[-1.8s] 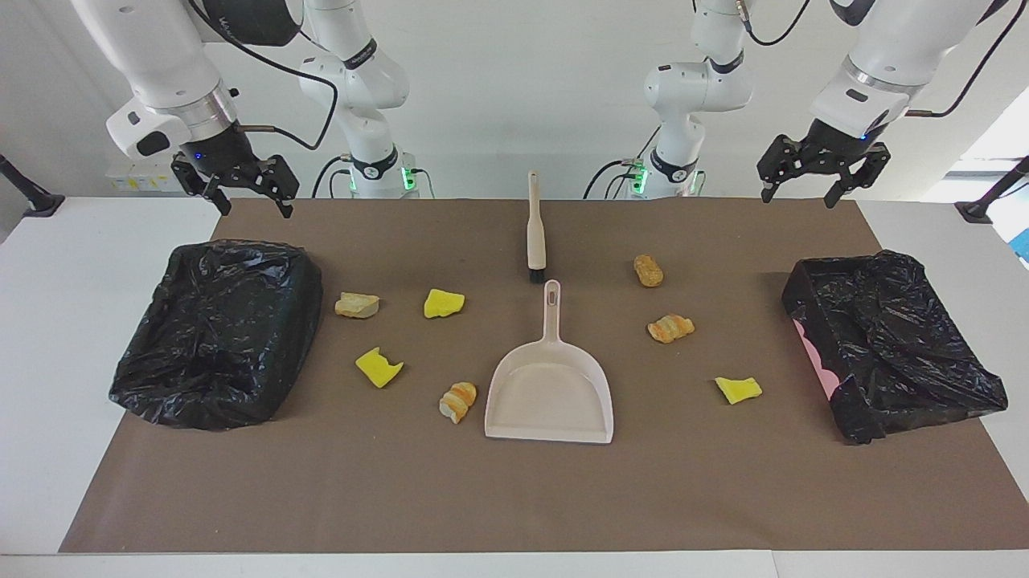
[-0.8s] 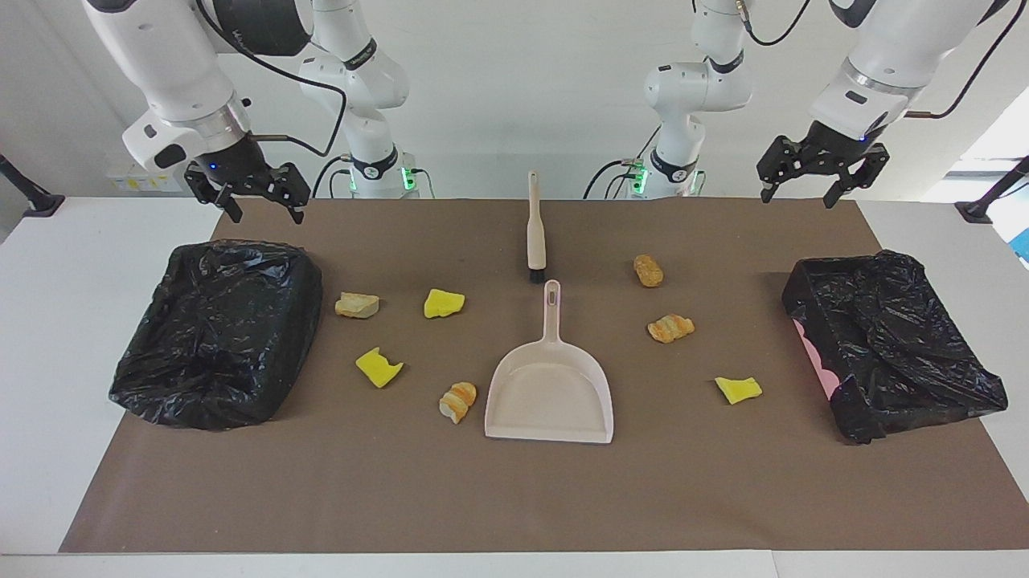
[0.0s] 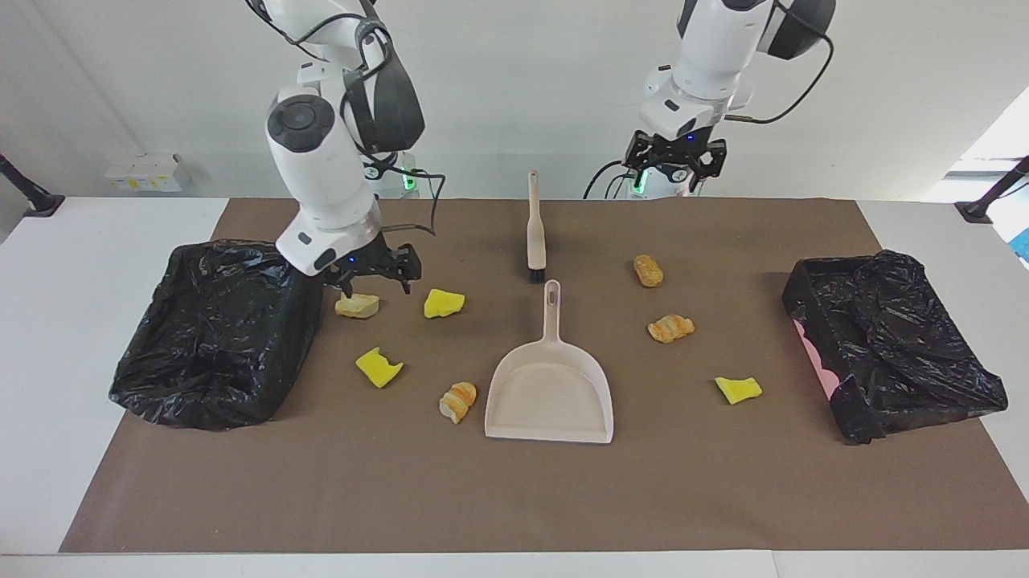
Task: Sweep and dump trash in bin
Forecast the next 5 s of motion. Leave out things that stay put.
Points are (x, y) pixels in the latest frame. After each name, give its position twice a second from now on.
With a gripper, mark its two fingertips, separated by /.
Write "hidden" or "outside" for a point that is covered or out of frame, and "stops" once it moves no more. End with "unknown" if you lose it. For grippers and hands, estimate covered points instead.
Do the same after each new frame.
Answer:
beige dustpan: (550, 382) (550, 382) (550, 382) (546, 383) (538, 385) (540, 385) (527, 377) (525, 345) (517, 314) (516, 302) (522, 299)
beige hand brush: (535, 230) (535, 230) (535, 230) hidden hidden hidden (598, 249) (660, 281) (757, 340) (779, 363) (770, 363)
robot's left gripper: (624, 183)/(673, 188) (565, 186)/(607, 190) (525, 190)/(563, 194) (519, 194)/(553, 198) (522, 195)/(541, 198) (530, 195)/(540, 196) (569, 205)/(579, 205) (646, 234)/(658, 234) (756, 292)/(771, 292) (783, 322)/(797, 324) (764, 306)/(778, 310)
robot's right gripper: (370, 301)/(422, 299) (464, 315)/(512, 317) (517, 317)/(563, 321) (530, 325)/(560, 328) (539, 327)/(554, 328) (539, 326)/(554, 327) (498, 322)/(514, 319) (471, 305)/(483, 295) (458, 295)/(463, 282) (458, 292)/(461, 280) (475, 294)/(476, 282)

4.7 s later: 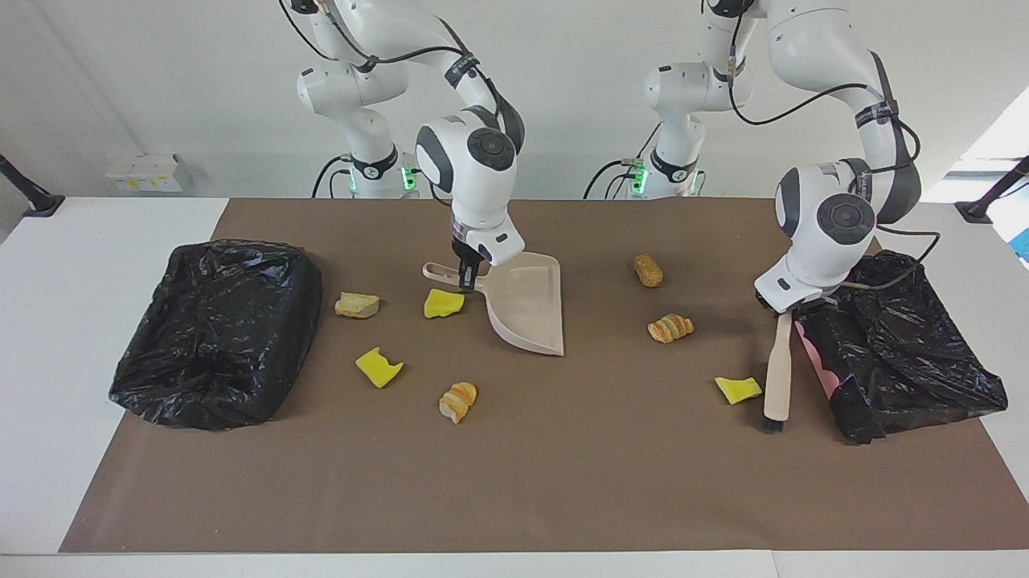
beige dustpan: (516, 299) (525, 299) (527, 299) (527, 300) (527, 300) (527, 299) (529, 297) (533, 293) stops
beige hand brush: (778, 368) (764, 360) (721, 341) (639, 308) (595, 292) (627, 276) (671, 259) (678, 256) (649, 271) (610, 276) (573, 271)
yellow sponge piece: (738, 389) (727, 385) (687, 371) (600, 334) (548, 316) (539, 311) (541, 308) (544, 303) (547, 300) (541, 302) (531, 301)
small croissant: (670, 328) (670, 328) (670, 328) (610, 308) (566, 296) (557, 291) (558, 287) (560, 281) (563, 278) (553, 278) (533, 277)
brown bread roll: (648, 270) (648, 270) (648, 270) (648, 270) (648, 270) (648, 270) (648, 270) (646, 270) (627, 277) (588, 286) (553, 289)
robot's left gripper: (780, 316)/(794, 319) (743, 298)/(756, 302) (698, 277)/(709, 283) (644, 260)/(654, 266) (596, 244)/(607, 249) (611, 229)/(623, 230) (642, 212)/(653, 208) (643, 219)/(652, 213) (618, 239)/(627, 235) (584, 241)/(594, 239) (555, 230)/(565, 230)

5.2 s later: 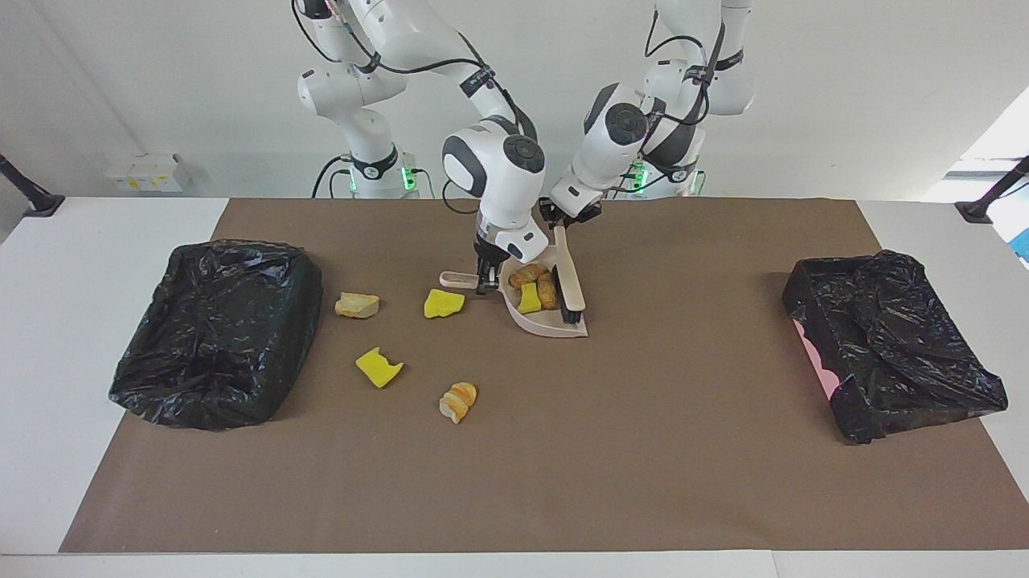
beige dustpan: (534, 291) (524, 295) (489, 294) (418, 295) (339, 297) (253, 294) (175, 296) (150, 288) (151, 258) (138, 253) (120, 239)
beige hand brush: (566, 270) (577, 267) (583, 242) (566, 229) (551, 221) (546, 218) stops
yellow sponge piece: (529, 299) (521, 303) (485, 303) (411, 305) (330, 306) (243, 303) (160, 301) (143, 295) (166, 270) (175, 269) (182, 301)
small croissant: (527, 276) (520, 281) (483, 276) (415, 277) (340, 278) (258, 273) (181, 274) (167, 271) (207, 250) (256, 267) (256, 268)
brown bread roll: (547, 289) (542, 295) (507, 294) (437, 295) (360, 297) (276, 294) (197, 297) (184, 297) (209, 273) (265, 284) (262, 289)
robot's left gripper: (551, 228)/(561, 228) (579, 226)/(590, 226) (575, 206)/(586, 206) (541, 184)/(551, 183) (534, 183)/(544, 182) (533, 183)/(547, 182) (524, 186)/(559, 189) (553, 226)/(595, 229) (656, 233)/(708, 241) (742, 204)/(802, 211) (763, 202)/(825, 208)
robot's right gripper: (481, 294)/(480, 282) (462, 301)/(463, 289) (431, 297)/(432, 284) (369, 301)/(370, 286) (274, 301)/(279, 286) (167, 291)/(174, 276) (87, 279)/(97, 265) (69, 265)/(80, 252) (68, 228)/(79, 214) (51, 216)/(59, 202) (29, 197)/(36, 182)

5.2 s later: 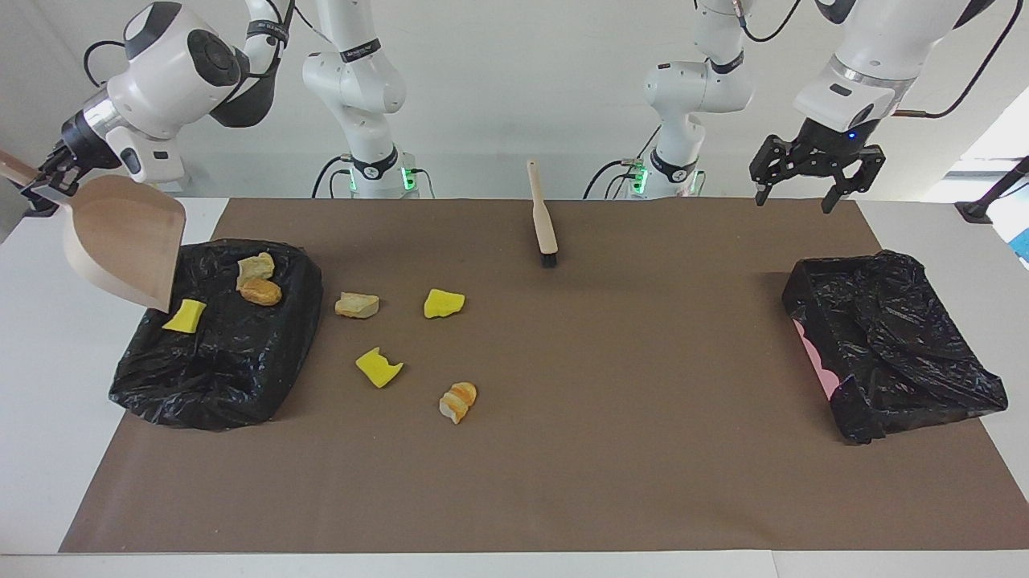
beige dustpan: (113, 233) (202, 256) (292, 277) (336, 288) (390, 315) (456, 344) (495, 352) (537, 375) (547, 380) stops
robot's left gripper: (764, 201)/(825, 207) (757, 197)/(817, 203) (759, 196)/(820, 202) (761, 195)/(822, 201) (762, 195)/(823, 201) (763, 195)/(823, 201) (762, 194)/(823, 199) (764, 194)/(824, 199) (763, 197)/(823, 202) (700, 241)/(758, 248) (607, 277)/(658, 286)
robot's right gripper: (38, 199)/(45, 185) (139, 235)/(146, 222) (232, 268)/(238, 255) (307, 285)/(316, 273) (361, 290)/(374, 281) (424, 292)/(438, 287) (498, 304)/(514, 302) (538, 326)/(557, 326) (524, 294)/(568, 292) (515, 234)/(557, 229) (514, 202)/(552, 196)

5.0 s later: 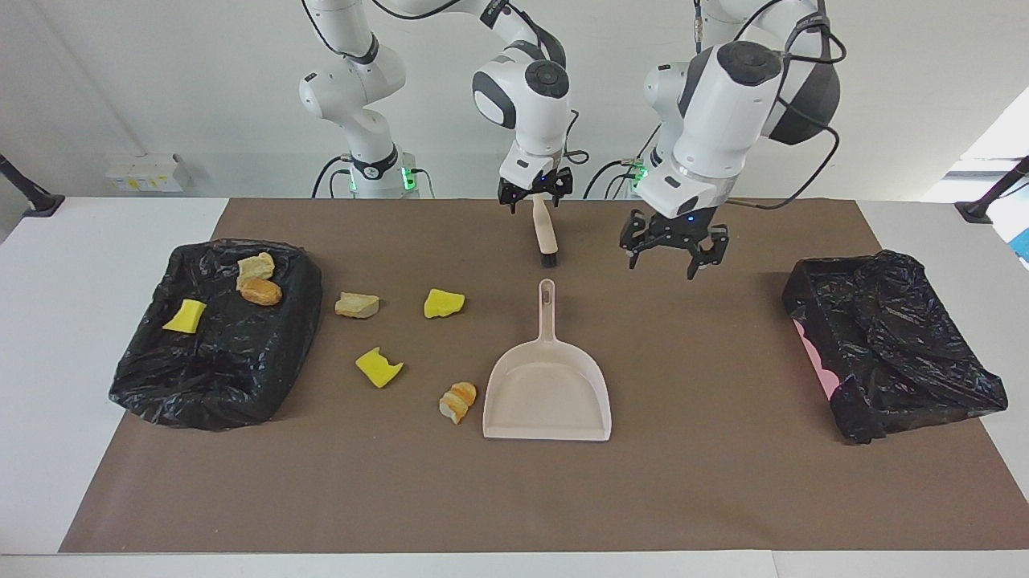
beige dustpan: (547, 380) (547, 380) (547, 380) (547, 381) (558, 383) (572, 375) (585, 354) (582, 336) (579, 323) stops
beige hand brush: (542, 217) (542, 217) hidden hidden hidden (525, 230) (462, 263) (385, 280) (344, 268) (339, 269) (366, 284)
pale bread chunk: (357, 303) (357, 303) (357, 303) (357, 303) (357, 303) (357, 303) (357, 303) (357, 303) (357, 303) (357, 303) (384, 310)
robot's left gripper: (607, 277)/(658, 286) (546, 311)/(592, 314) (525, 323)/(569, 323) (540, 326)/(558, 326) (556, 325)/(571, 325) (605, 306)/(619, 312) (634, 307)/(644, 317) (635, 301)/(641, 312) (632, 295)/(636, 306) stops
robot's right gripper: (514, 202)/(552, 196) (516, 190)/(548, 185) (520, 195)/(548, 191) (526, 197)/(546, 194) (530, 199)/(539, 198) (514, 209)/(524, 209) (454, 235)/(464, 237) (386, 248)/(396, 252) (363, 227)/(373, 232) (354, 235)/(364, 238) (377, 256)/(388, 259)

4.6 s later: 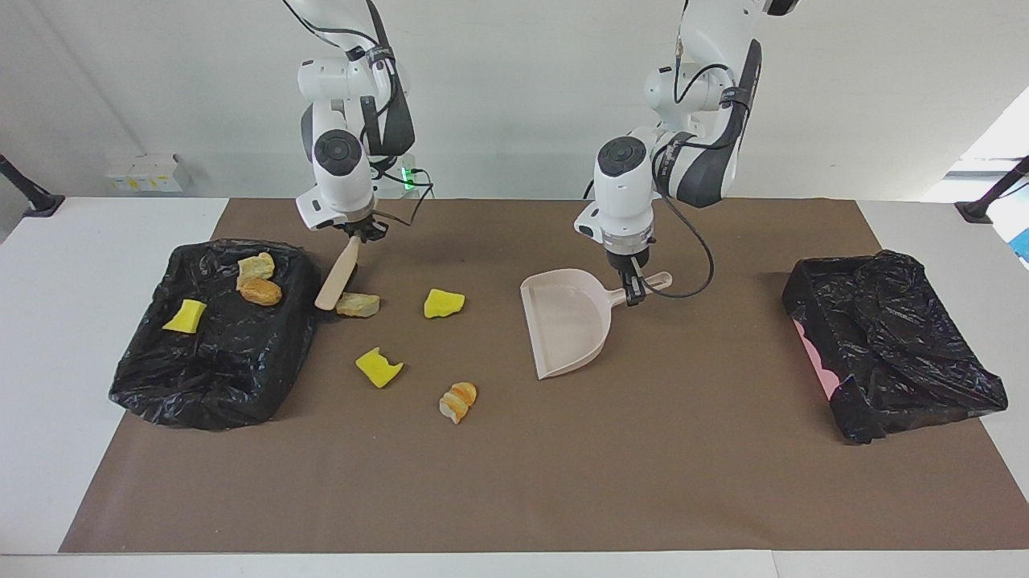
beige dustpan: (576, 318) (573, 317) (572, 316) (572, 316) (572, 316) (572, 317) (585, 336) (596, 358) stops
beige hand brush: (339, 271) (377, 290) (431, 294) (496, 293) (512, 296) (440, 319) (334, 357) (367, 369) (437, 363) (475, 352) (508, 341)
pale bread chunk: (357, 303) (395, 313) (450, 315) (520, 310) (547, 314) (548, 319) (562, 339) (573, 361) stops
yellow sponge piece: (444, 302) (445, 302) (475, 293) (517, 287) (538, 287) (540, 290) (549, 309) (559, 331) stops
yellow sponge piece: (378, 368) (378, 368) (378, 368) (378, 368) (378, 368) (378, 368) (378, 368) (393, 369) (458, 363) (496, 353) (528, 343)
small striped croissant: (458, 401) (458, 401) (458, 401) (458, 401) (458, 401) (458, 401) (458, 401) (458, 401) (477, 396) (510, 385) (542, 375)
robot's left gripper: (628, 294)/(632, 305) (627, 294)/(631, 305) (627, 294)/(631, 305) (627, 294)/(631, 305) (626, 293)/(630, 305) (624, 293)/(629, 304) (637, 304)/(644, 314) (652, 328)/(660, 339) (653, 324)/(660, 335) stops
robot's right gripper: (357, 242)/(368, 246) (391, 259)/(401, 261) (452, 259)/(462, 260) (513, 260)/(523, 259) (485, 260)/(497, 259) (411, 284)/(424, 284) (320, 314)/(333, 312) (347, 331)/(359, 329) (415, 326)/(427, 323) (462, 316)/(473, 313) (517, 293)/(527, 289)

